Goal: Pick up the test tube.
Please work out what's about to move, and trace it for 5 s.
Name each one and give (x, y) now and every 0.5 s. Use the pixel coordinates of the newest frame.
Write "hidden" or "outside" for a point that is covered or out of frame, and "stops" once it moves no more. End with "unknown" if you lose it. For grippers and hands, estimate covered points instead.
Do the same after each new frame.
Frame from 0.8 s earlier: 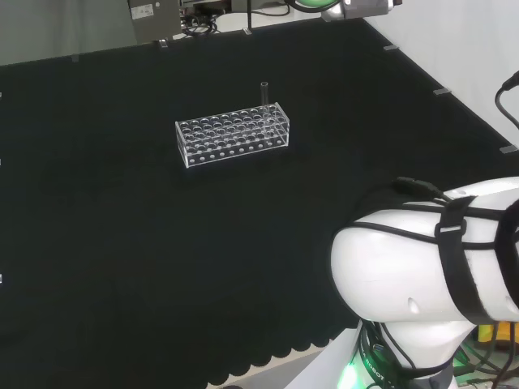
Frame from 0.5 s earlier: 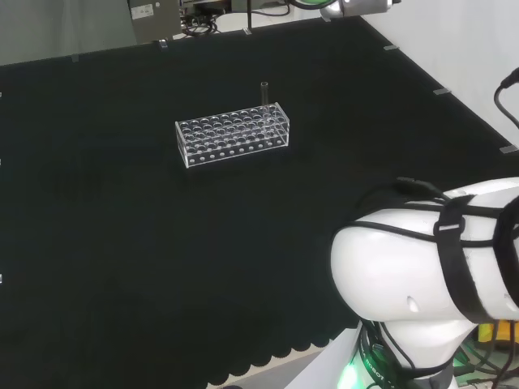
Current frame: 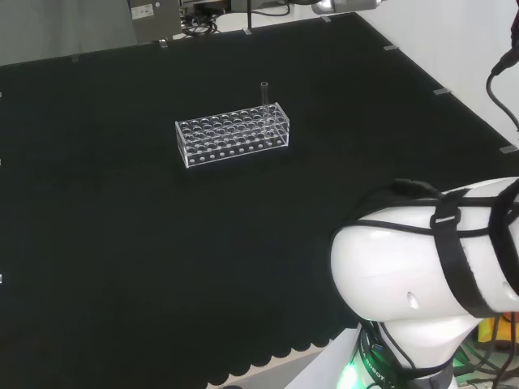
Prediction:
robot's hand: outside outside outside (247, 21) (249, 38) (251, 74) (257, 88) (259, 96) (258, 102) (256, 100) (252, 95)

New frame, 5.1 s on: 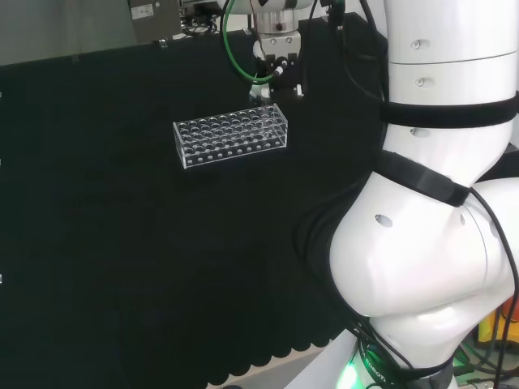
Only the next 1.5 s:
clear glass test tube: (264, 109) (264, 102) (268, 80) (271, 62)
robot's hand: (252, 93) (252, 89) (252, 75) (252, 40)

